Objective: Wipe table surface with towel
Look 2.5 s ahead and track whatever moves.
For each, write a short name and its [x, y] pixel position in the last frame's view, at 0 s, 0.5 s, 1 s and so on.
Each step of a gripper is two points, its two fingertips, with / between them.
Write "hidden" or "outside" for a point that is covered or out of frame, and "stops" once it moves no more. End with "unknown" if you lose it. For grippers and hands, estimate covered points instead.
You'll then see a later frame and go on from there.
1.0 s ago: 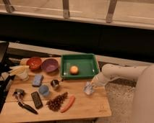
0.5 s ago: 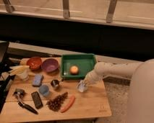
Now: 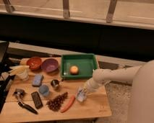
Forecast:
crumpled gray towel: [81, 95] [92, 95] [94, 87] [85, 84] [82, 94] [91, 94]
robot's right gripper: [84, 92]/[85, 93] [96, 95]/[97, 96] [97, 85]/[98, 86] [88, 81]/[89, 82] [85, 90]/[86, 91] [94, 92]/[94, 92]

